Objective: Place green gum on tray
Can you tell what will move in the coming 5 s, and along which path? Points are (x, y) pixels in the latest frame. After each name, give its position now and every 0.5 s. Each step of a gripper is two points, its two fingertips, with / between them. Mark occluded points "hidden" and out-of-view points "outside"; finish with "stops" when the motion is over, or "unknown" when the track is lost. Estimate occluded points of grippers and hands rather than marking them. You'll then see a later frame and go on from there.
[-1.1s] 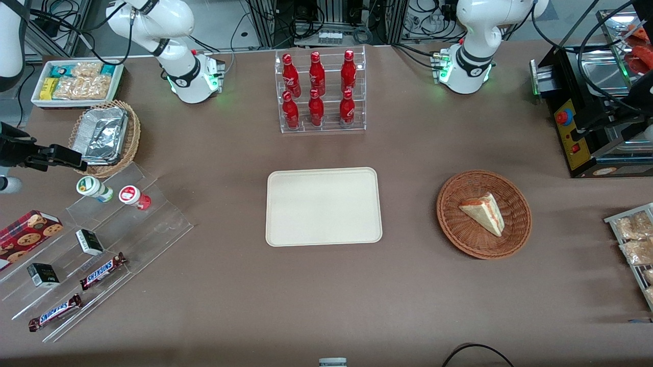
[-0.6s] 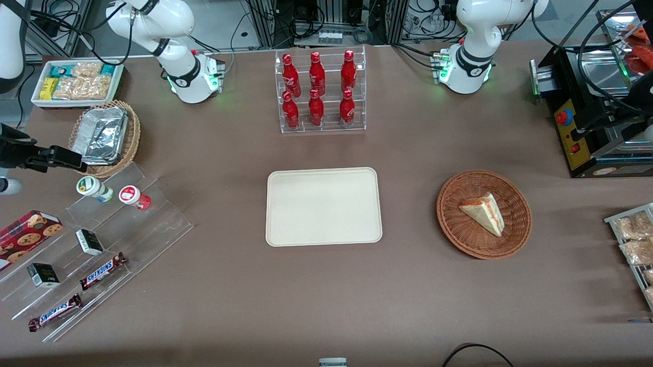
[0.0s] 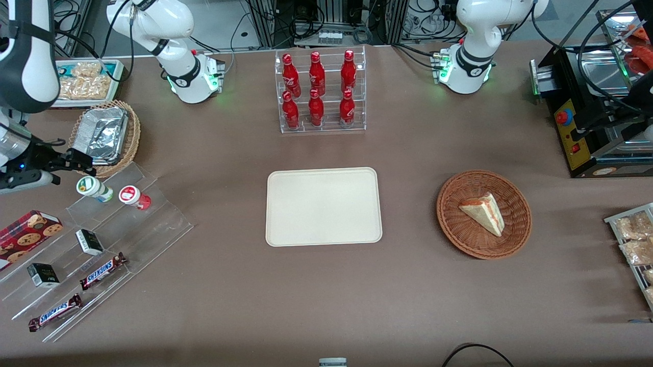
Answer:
green and white gum bottle: (94, 189) (94, 189) (94, 189) (94, 189) (94, 189) (92, 186) (98, 177) (167, 171) (225, 174) (269, 182) (313, 190)
gripper: (61, 182)/(94, 175) (64, 187)/(96, 172) (68, 188)/(98, 173) (74, 194)/(103, 179) (81, 194)/(102, 183) (76, 192)/(95, 181) (81, 181)/(101, 170) (152, 173)/(173, 166) (239, 173)/(260, 171) (289, 187)/(307, 187) (312, 189)/(329, 189)

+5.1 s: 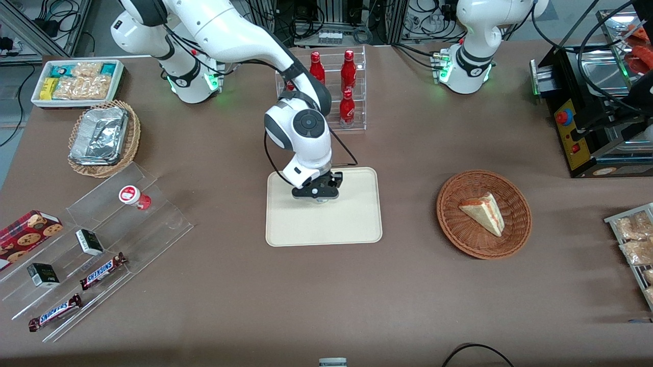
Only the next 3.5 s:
gripper: (313, 190)/(330, 190) (313, 193)/(330, 194) (311, 195)/(333, 196) (297, 192)/(326, 195) (243, 180)/(276, 182) (149, 160)/(185, 160) (80, 161)/(116, 161) (50, 160)/(85, 163)

